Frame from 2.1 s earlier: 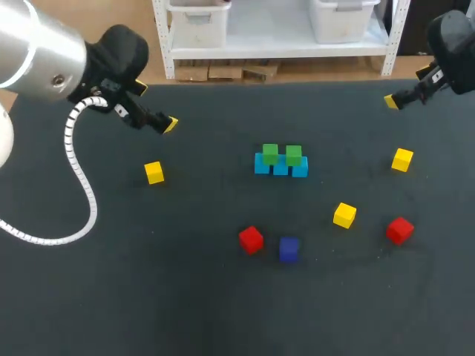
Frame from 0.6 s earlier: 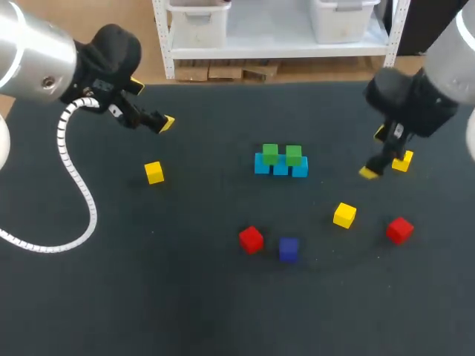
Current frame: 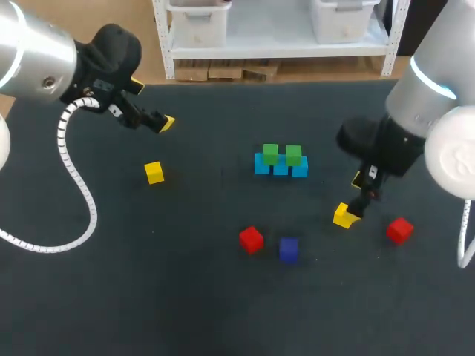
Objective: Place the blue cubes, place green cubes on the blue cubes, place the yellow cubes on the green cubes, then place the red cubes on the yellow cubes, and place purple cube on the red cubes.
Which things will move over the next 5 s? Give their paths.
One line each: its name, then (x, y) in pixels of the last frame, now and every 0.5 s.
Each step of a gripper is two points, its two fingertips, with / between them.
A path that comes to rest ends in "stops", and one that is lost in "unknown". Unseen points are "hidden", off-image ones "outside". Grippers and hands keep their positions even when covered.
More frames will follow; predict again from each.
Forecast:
yellow cube: (344, 216) (344, 216) (344, 216) (344, 216) (342, 217) (333, 200) (323, 170) (310, 143) (294, 137) (286, 138) (284, 140)
robot's right gripper: (349, 217)/(358, 186) (344, 221)/(349, 192) (343, 226)/(346, 200) (345, 223)/(347, 208) (346, 226)/(348, 214) (344, 215)/(346, 203) (345, 169)/(343, 158) (314, 151)/(312, 139) (297, 143)/(296, 133) (288, 143)/(287, 133) (287, 146)/(286, 137)

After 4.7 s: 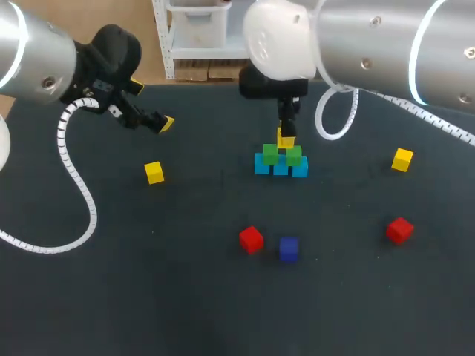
robot's right gripper: (288, 144)/(287, 135) (286, 148)/(284, 139) (286, 150)/(285, 141) (285, 150)/(284, 141) (284, 152)/(283, 143) (284, 154)/(283, 141) (286, 157)/(283, 137) (285, 152)/(284, 143) (287, 151)/(285, 142) (287, 151)/(286, 142) (288, 156)/(286, 139)

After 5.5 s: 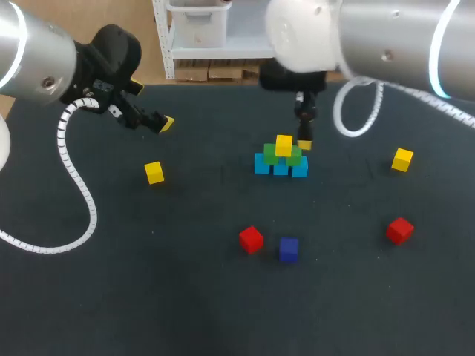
yellow cube: (402, 160) (402, 160) (402, 160) (402, 160) (401, 158) (399, 156) (389, 146) (364, 132) (335, 136) (316, 138) (309, 141)
robot's right gripper: (306, 147)/(309, 121) (346, 150)/(349, 123) (387, 161)/(392, 135) (403, 167)/(410, 142) (402, 171)/(408, 149) (402, 165)/(404, 157) (392, 150)/(393, 141) (366, 137)/(367, 128) (337, 142)/(337, 131) (317, 144)/(317, 133) (310, 147)/(309, 136)

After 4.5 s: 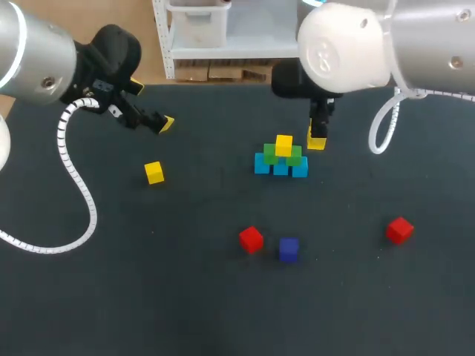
yellow cube: (316, 138) (309, 141) (305, 142) (303, 142) (302, 142) (301, 144) stops
robot's right gripper: (317, 144)/(317, 133) (310, 147)/(309, 136) (306, 147)/(305, 136) (305, 146)/(303, 136) (303, 146)/(301, 136) (302, 149)/(300, 139) (301, 150)/(299, 140) (300, 150)/(299, 140) (300, 152)/(298, 139) (306, 148)/(304, 119) (328, 122)/(335, 93)

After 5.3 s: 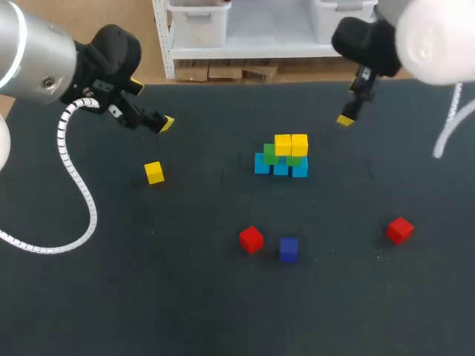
yellow cube: (154, 173) (154, 173) (154, 173) (154, 173) (154, 173) (154, 173) (154, 173) (154, 173) (154, 173) (155, 173) (163, 165)
robot's left gripper: (140, 90)/(167, 122) (140, 90)/(167, 122) (140, 90)/(167, 122) (140, 90)/(167, 122) (138, 91)/(164, 126) (139, 92)/(152, 128) (143, 128)/(148, 160) (149, 151)/(157, 178) (149, 160)/(160, 187) (145, 164)/(155, 186) (151, 170)/(155, 179)
robot's right gripper: (344, 122)/(355, 92) (373, 117)/(392, 86) (400, 109)/(420, 75) (404, 111)/(424, 76) stops

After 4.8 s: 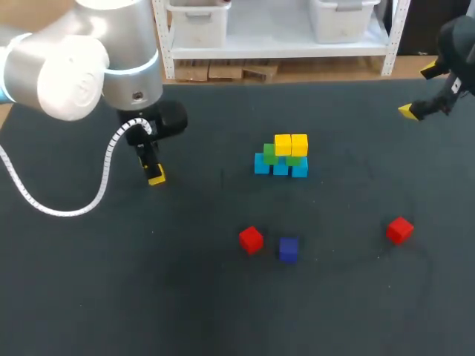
yellow cube: (155, 174) (175, 153) (194, 132) (216, 125) (239, 127) (254, 131) (261, 135) (265, 138) (267, 141) stops
robot's left gripper: (148, 166)/(154, 180) (156, 163)/(159, 172) (182, 127)/(180, 137) (221, 110)/(219, 120) (238, 115)/(237, 125) (251, 123)/(250, 133) (256, 127)/(257, 137) (260, 130)/(260, 140) (265, 131)/(265, 141) (265, 132)/(264, 145) (264, 122)/(263, 152)

